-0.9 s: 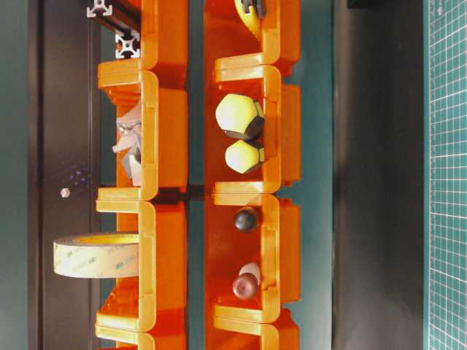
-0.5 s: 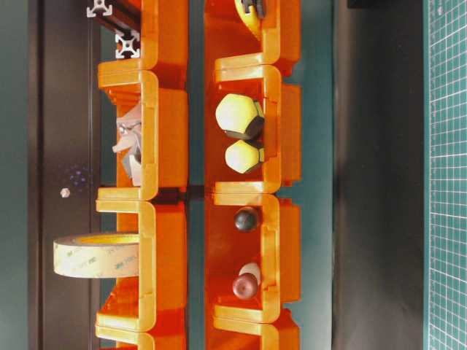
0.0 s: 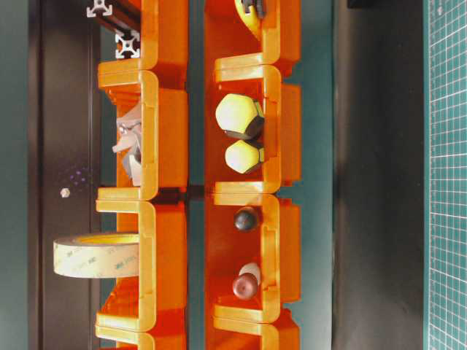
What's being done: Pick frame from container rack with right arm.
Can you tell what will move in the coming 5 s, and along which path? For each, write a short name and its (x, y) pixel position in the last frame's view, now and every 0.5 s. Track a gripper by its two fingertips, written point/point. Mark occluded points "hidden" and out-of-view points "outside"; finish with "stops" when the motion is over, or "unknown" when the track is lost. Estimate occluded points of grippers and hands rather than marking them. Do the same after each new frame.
black aluminium extrusion frame: (123, 20) (123, 20) (123, 20) (123, 20) (123, 20) (122, 19) (119, 14) (73, 8) (197, 44) (319, 85) (422, 173)
black robot gripper: outside outside outside outside (66, 26)/(73, 0) (75, 29)/(85, 0) (91, 12)/(101, 0) outside outside outside (378, 142)/(418, 96)

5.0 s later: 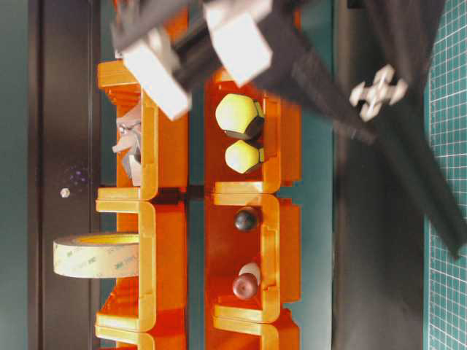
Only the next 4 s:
black aluminium extrusion frame: (420, 171) (451, 194) (466, 201) (466, 213) (466, 219) stops
black robot gripper: (375, 140)/(416, 93) (423, 173)/(454, 136) (466, 157)/(466, 123) (466, 114)/(466, 88) (344, 65)/(351, 39) (217, 35)/(232, 4) outside outside outside

